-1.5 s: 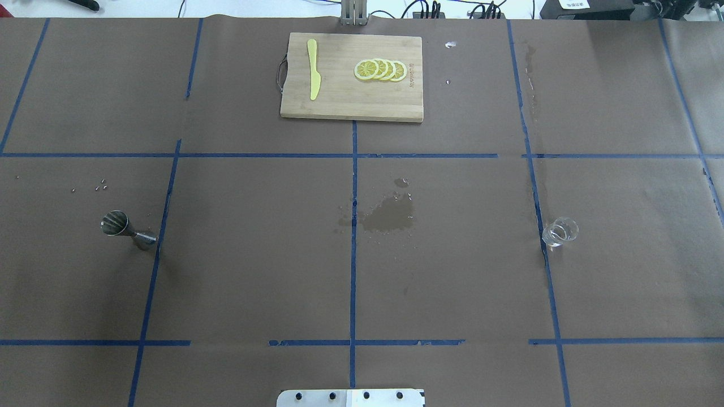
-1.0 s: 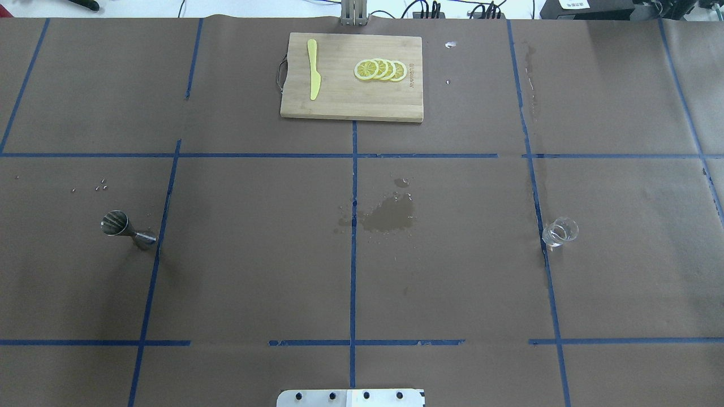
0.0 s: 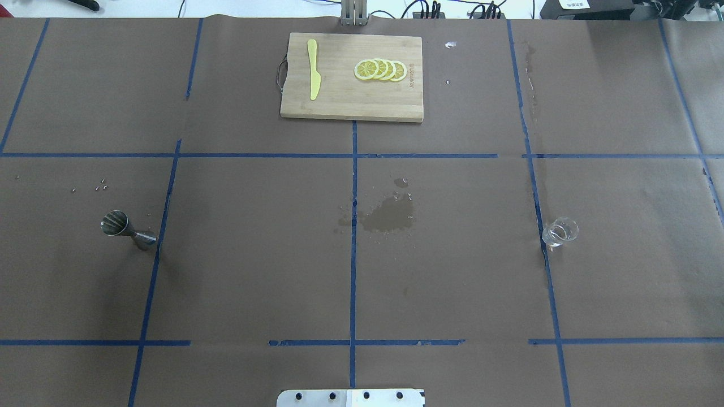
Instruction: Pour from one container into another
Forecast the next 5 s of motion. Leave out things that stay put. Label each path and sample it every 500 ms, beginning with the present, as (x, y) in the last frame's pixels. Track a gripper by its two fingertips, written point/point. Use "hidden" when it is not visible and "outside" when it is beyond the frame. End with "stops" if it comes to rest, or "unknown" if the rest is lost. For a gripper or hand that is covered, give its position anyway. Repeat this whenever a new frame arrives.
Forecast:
robot's left gripper: outside outside outside (11, 135)/(45, 146) (63, 162)/(102, 169) (85, 196)/(126, 201) (86, 216)/(129, 221) (100, 223)/(143, 229) (107, 226)/(146, 231) (121, 226)/(153, 230) (133, 224)/(143, 226)

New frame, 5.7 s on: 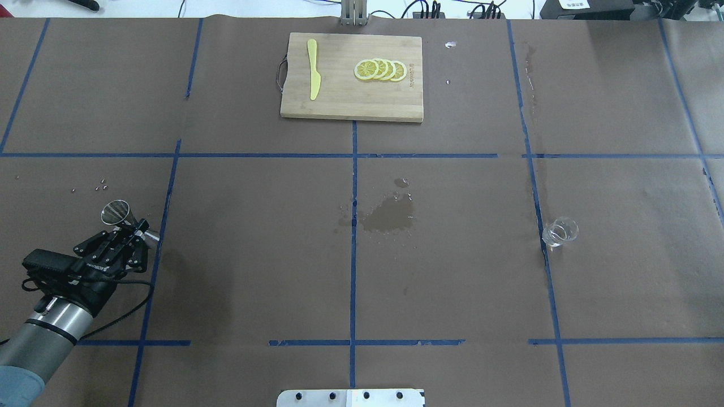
steel jigger: (129, 224) (150, 230) (158, 226) (170, 226) (252, 219) (316, 199) (334, 190) stops
robot's left gripper: (136, 222)/(146, 224) (161, 227)/(169, 232) (169, 226)/(175, 234) (194, 228)/(197, 239) (268, 223)/(269, 234) (325, 203)/(326, 213) (340, 194)/(342, 205) stops
robot's right gripper: outside outside outside outside outside (712, 144)/outside (652, 160)/(699, 160) (596, 191)/(639, 189) (582, 196)/(626, 193) (561, 205)/(606, 199) (559, 220)/(602, 213)

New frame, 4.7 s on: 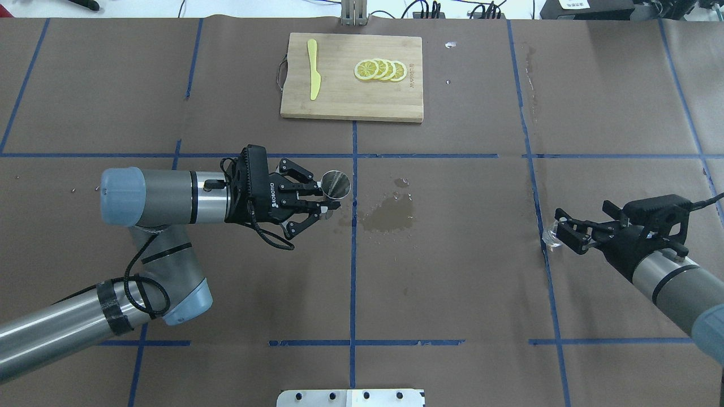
small clear glass cup: (560, 233) (560, 233) (560, 233) (560, 233) (560, 233) (560, 233) (558, 232) (552, 231) (559, 213) (555, 200) (545, 190)
robot's right gripper: (558, 211)/(602, 204) (557, 222)/(600, 215) (545, 224)/(588, 217) (537, 228)/(580, 221) (536, 228)/(576, 222) (542, 224)/(566, 220) (542, 223)/(564, 220) (533, 224)/(556, 219) (542, 202)/(565, 196) (544, 194)/(567, 187) (518, 181)/(541, 172)

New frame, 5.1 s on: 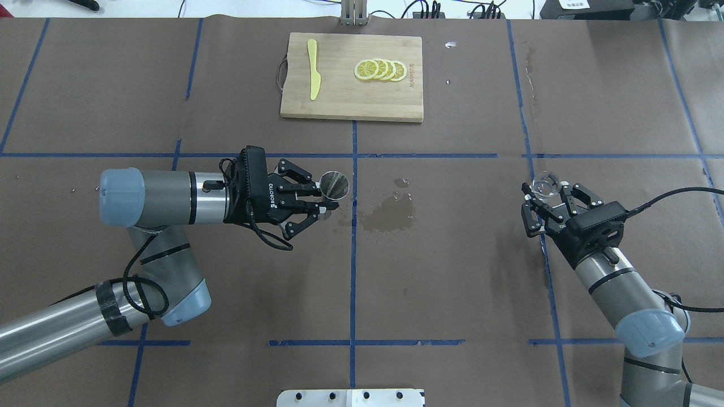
small clear glass cup: (543, 188) (489, 170) (439, 177) (402, 187) (391, 181) (382, 170) (375, 169) (369, 168) (365, 168) (362, 166) (360, 165)
robot's right gripper: (508, 178)/(530, 169) (463, 162)/(488, 150) (419, 176)/(445, 163) (383, 182)/(409, 168) (376, 175)/(401, 161) (372, 167)/(397, 153) (369, 167)/(392, 152) (357, 167)/(381, 151) (358, 166)/(380, 149) (358, 164)/(376, 145) (358, 162)/(375, 142)

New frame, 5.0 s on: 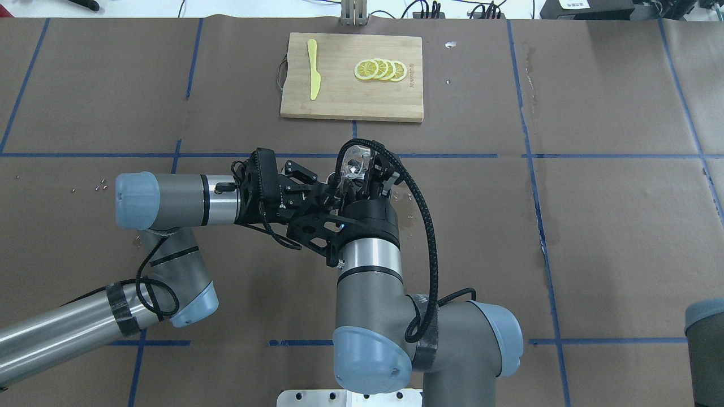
steel jigger: (338, 191) (338, 191) (338, 191) (338, 191) (338, 191) (338, 191) (338, 191) (338, 191) (337, 191) (335, 190) (323, 186)
small clear glass cup: (360, 165) (359, 165) (360, 163) (359, 163) (358, 162) (356, 160) (354, 159) (354, 157) (364, 158) (386, 159) (418, 154)
robot's right gripper: (358, 162)/(375, 142) (360, 161)/(375, 141) (363, 160)/(375, 140) (363, 160)/(375, 139) (362, 159)/(373, 137) (362, 157)/(371, 136) (360, 157)/(370, 135) (354, 154)/(367, 132) (357, 157)/(378, 139) (375, 157)/(399, 142) (406, 149)/(432, 137)

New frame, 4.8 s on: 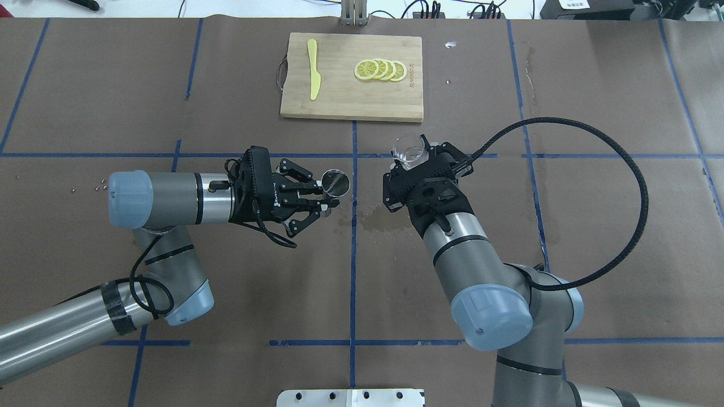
steel jigger: (334, 189) (301, 180) (236, 173) (154, 169) (116, 178) (96, 191) (96, 211) (95, 219) (99, 219) (105, 220) (111, 221)
small clear glass cup: (411, 154) (432, 154) (442, 155) stops
robot's left gripper: (336, 192)/(338, 203) (309, 185)/(311, 195) (246, 177)/(249, 187) (167, 176)/(171, 186) (99, 161)/(106, 168) (99, 184)/(106, 190) (111, 215)/(119, 219) (103, 216)/(112, 219) (107, 217)/(116, 220) (113, 214)/(122, 216) (118, 216)/(127, 219)
robot's right gripper: (395, 150)/(421, 136) (419, 149)/(445, 138) stops

